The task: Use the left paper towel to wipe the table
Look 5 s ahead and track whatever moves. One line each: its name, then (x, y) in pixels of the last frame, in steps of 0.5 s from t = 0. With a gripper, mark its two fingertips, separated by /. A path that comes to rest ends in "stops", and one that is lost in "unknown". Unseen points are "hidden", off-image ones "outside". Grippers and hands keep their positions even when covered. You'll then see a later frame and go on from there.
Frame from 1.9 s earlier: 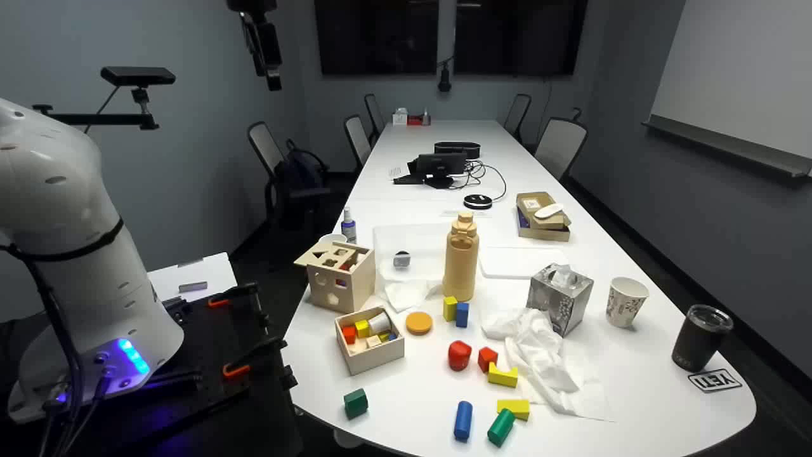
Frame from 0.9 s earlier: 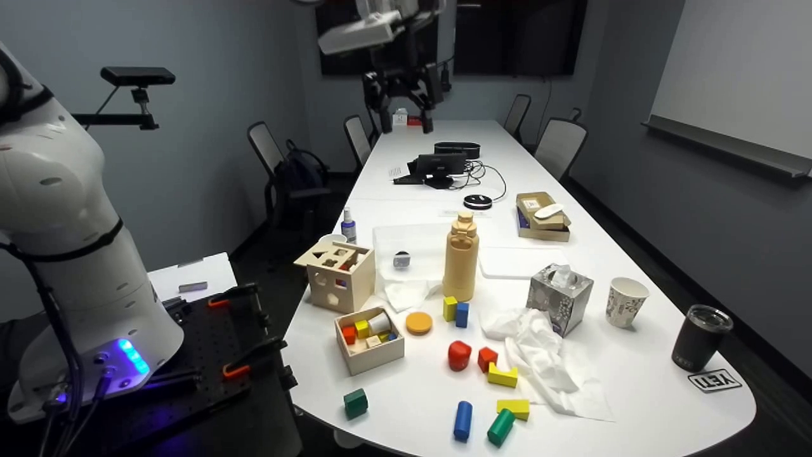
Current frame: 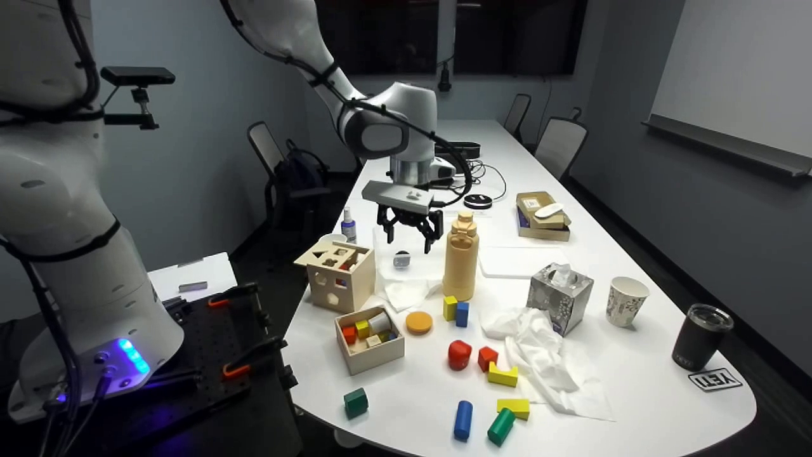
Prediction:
white paper towel: (411, 293) (411, 293) (411, 293) (411, 294) (409, 295) (409, 287) (410, 280) (412, 269) (416, 260) (423, 295) (427, 339)
gripper: (427, 251)/(393, 242) (408, 283)/(378, 273) (406, 285)/(378, 276) (412, 292)/(385, 283) (405, 298)/(388, 292) (405, 301)/(403, 300) (413, 292)/(411, 292) (412, 254)/(410, 254) (410, 241)/(409, 241) (409, 269)/(409, 269) (408, 315)/(408, 313)

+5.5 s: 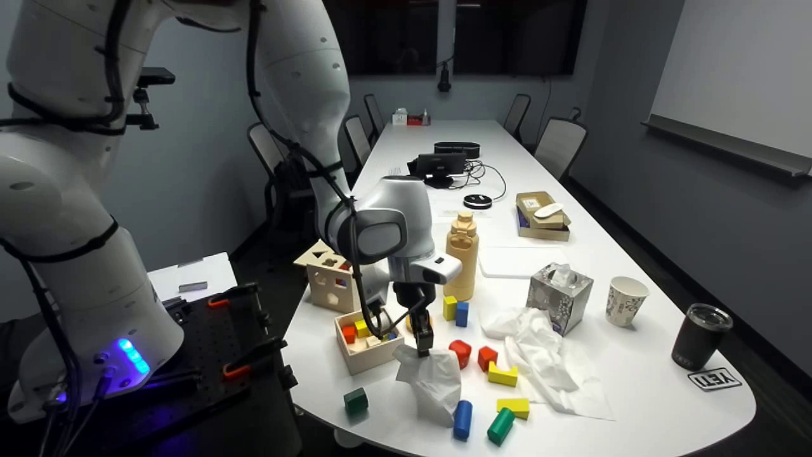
white paper towel: (430, 381) (435, 380) (420, 391) (423, 406) (439, 387) (420, 379) (424, 394) (438, 398) (435, 379) (414, 387) (408, 374)
gripper: (424, 355)/(424, 354) (438, 364)/(438, 363) (412, 362)/(411, 360) (422, 386)/(421, 385) (434, 366)/(433, 364) (415, 351)/(415, 350) (410, 375)/(410, 374) (438, 378)/(438, 377) (440, 349)/(440, 348) (410, 356)/(411, 355) (416, 379)/(417, 378)

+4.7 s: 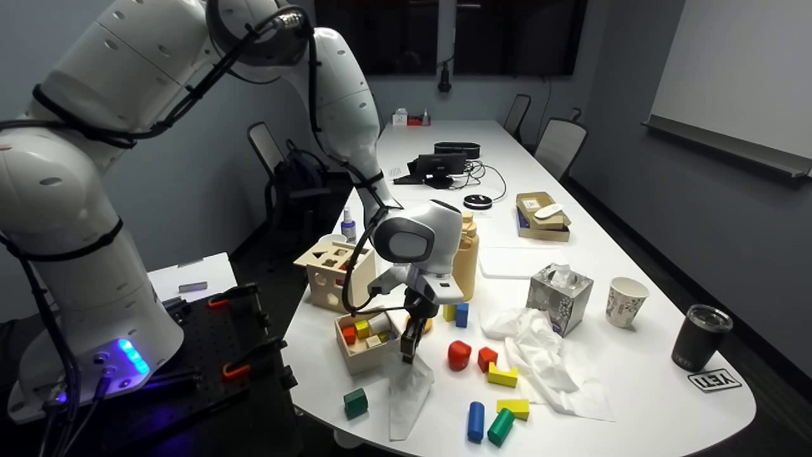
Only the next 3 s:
white paper towel: (407, 392) (408, 364) (417, 335) (484, 293) (539, 303) (559, 320) (556, 340)
blue cylinder block: (476, 421) (466, 419) (458, 418) (468, 419) stops
gripper: (408, 362)/(409, 361) (421, 379)/(422, 378) (411, 303)/(412, 302) (477, 261)/(477, 260) (539, 284)/(539, 283) (554, 297)/(554, 295) (555, 298)/(553, 283)

